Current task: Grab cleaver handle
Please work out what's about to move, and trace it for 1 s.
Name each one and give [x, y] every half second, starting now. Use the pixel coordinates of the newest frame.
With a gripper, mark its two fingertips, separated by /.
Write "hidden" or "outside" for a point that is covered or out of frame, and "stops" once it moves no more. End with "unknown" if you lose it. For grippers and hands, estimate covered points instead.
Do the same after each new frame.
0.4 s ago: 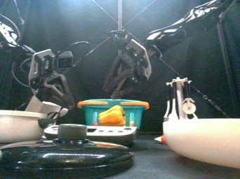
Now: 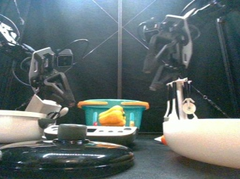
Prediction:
right gripper: [146, 72]/[153, 89] [203, 93]/[211, 115] [220, 125]/[220, 135]

